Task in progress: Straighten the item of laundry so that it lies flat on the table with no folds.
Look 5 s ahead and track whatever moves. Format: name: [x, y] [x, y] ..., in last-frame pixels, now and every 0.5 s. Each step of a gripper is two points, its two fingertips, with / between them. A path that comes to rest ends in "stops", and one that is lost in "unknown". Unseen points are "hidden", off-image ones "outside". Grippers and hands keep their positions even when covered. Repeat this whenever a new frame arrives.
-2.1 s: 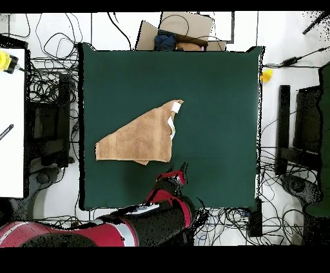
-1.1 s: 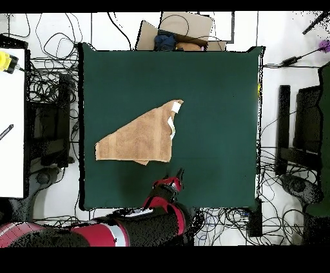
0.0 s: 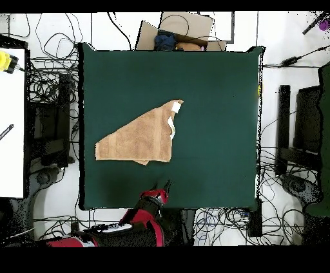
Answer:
gripper: [160, 182]/[167, 180] [157, 186]/[165, 185] [155, 186]/[163, 185] [151, 184]/[159, 183] [149, 184]/[157, 183] [153, 180]/[161, 179] [153, 176]/[161, 175] [153, 175]/[161, 174] [153, 175]/[161, 174] [153, 174]/[161, 174] [150, 168]/[158, 167]

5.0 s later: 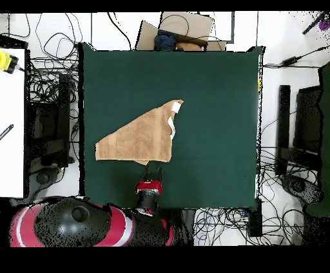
gripper: [150, 168]/[158, 167] [147, 163]/[156, 162] [147, 162]/[155, 161] [147, 162]/[155, 161] [152, 161]/[160, 161] [153, 160]/[162, 160] [153, 157]/[162, 157] stops

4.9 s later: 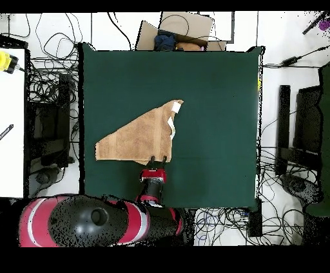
gripper: [154, 157]/[163, 157] [154, 156]/[163, 156] [154, 157]/[163, 157] [154, 159]/[163, 158] [155, 161]/[164, 161] [153, 168]/[161, 166] [158, 169]/[167, 167] [167, 169]/[175, 167] [172, 170]/[181, 168] [170, 172]/[179, 170] [166, 172]/[175, 170]

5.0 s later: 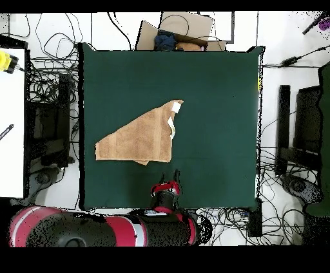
gripper: [166, 172]/[174, 170] [165, 174]/[173, 171] [171, 176]/[178, 173] [172, 174]/[180, 171] [171, 170]/[178, 168] [169, 167]/[176, 165] [168, 165]/[175, 164] [165, 163]/[172, 161] stops

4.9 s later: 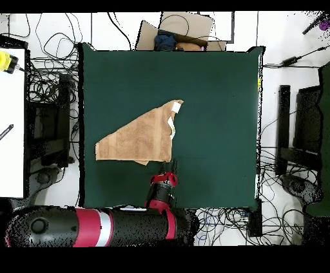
gripper: [166, 162]/[173, 160] [166, 160]/[173, 158] [167, 159]/[174, 157] [166, 159]/[174, 157] [163, 158]/[171, 156] [162, 160]/[169, 159] [162, 163]/[170, 162] [162, 165]/[170, 164] stops

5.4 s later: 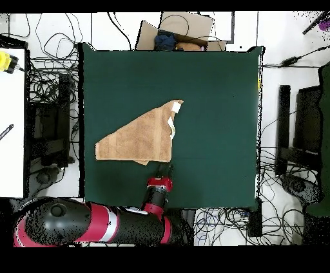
gripper: [162, 165]/[170, 164] [162, 164]/[169, 163] [161, 163]/[169, 163] [161, 161]/[168, 161] [161, 160]/[161, 160] [162, 160]/[162, 160] [161, 159]/[161, 159] [165, 158]/[165, 158] stops

